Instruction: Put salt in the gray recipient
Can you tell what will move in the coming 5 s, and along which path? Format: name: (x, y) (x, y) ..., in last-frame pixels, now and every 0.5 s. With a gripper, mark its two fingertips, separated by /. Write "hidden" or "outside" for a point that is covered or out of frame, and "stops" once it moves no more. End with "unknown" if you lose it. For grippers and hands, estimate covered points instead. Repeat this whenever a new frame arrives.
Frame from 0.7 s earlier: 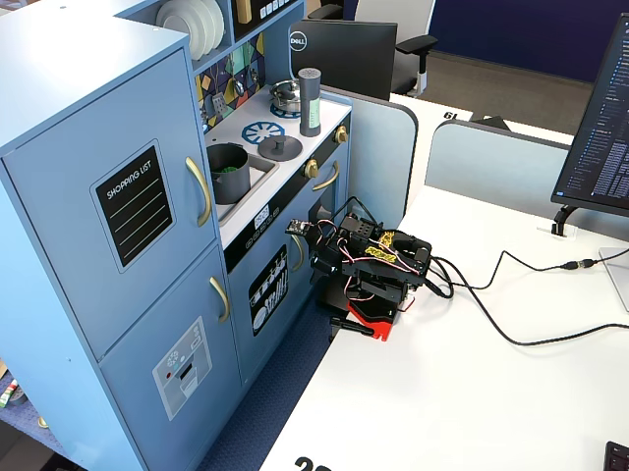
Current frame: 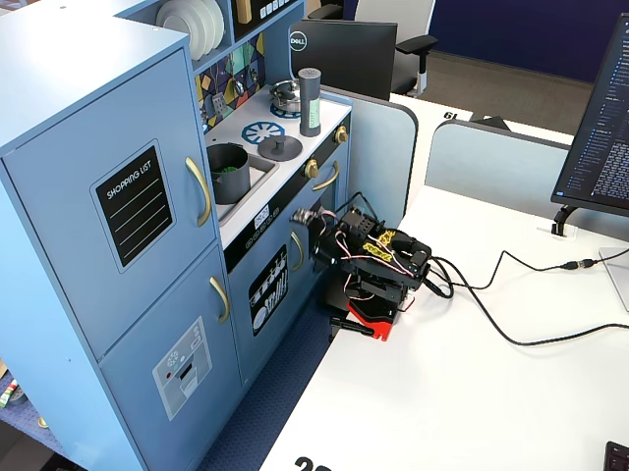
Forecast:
gray cylindrical salt shaker: (310, 102) (310, 102) (310, 102) (310, 102) (309, 102) (303, 94) (281, 91) (250, 97) (219, 102) (209, 114) (207, 123)
black robot gripper: (313, 272)/(317, 269) (307, 201)/(320, 199) (301, 131)/(322, 129) (293, 109)/(320, 105) (282, 103)/(315, 99) (281, 93)/(310, 89) (267, 94)/(288, 84) (237, 105)/(255, 86) (208, 116)/(223, 88) (204, 133)/(212, 102) (204, 140)/(208, 108)

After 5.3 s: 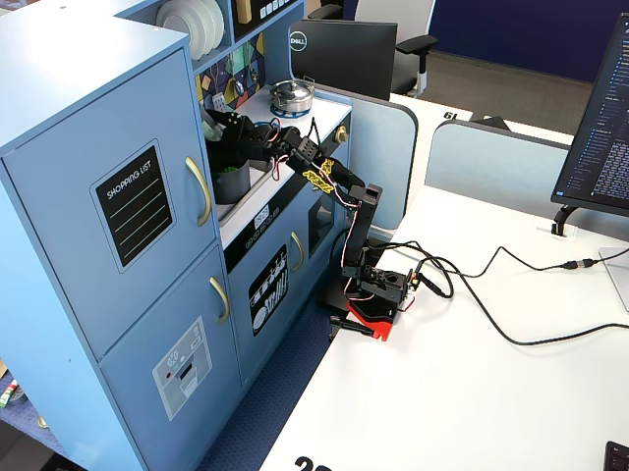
gray cylindrical salt shaker: (205, 128) (205, 120) (206, 129) (238, 97) (312, 67) (312, 87) (310, 96) (310, 101) stops
black robot gripper: (203, 142)/(206, 110) (202, 137)/(209, 105) (203, 143)/(206, 111) (234, 106)/(229, 80) (297, 67)/(319, 63) (296, 85)/(319, 81) (294, 95)/(319, 91) (297, 105)/(321, 101) (304, 116)/(324, 110) (310, 127)/(328, 120) (311, 178)/(324, 172)

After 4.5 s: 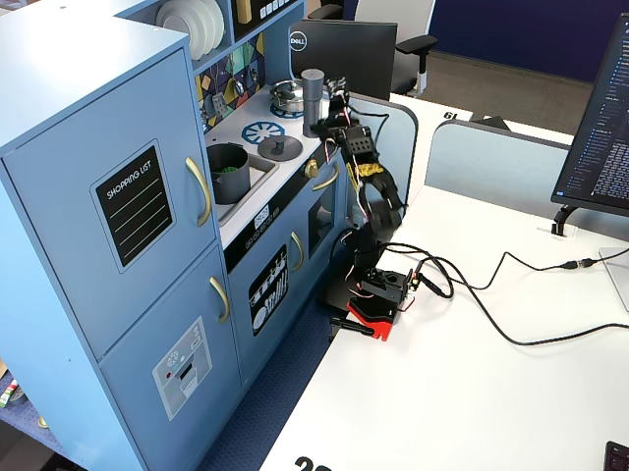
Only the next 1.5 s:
black robot gripper: (310, 127)/(328, 120) (311, 178)/(324, 172) (312, 229)/(320, 224) (313, 280)/(316, 277)

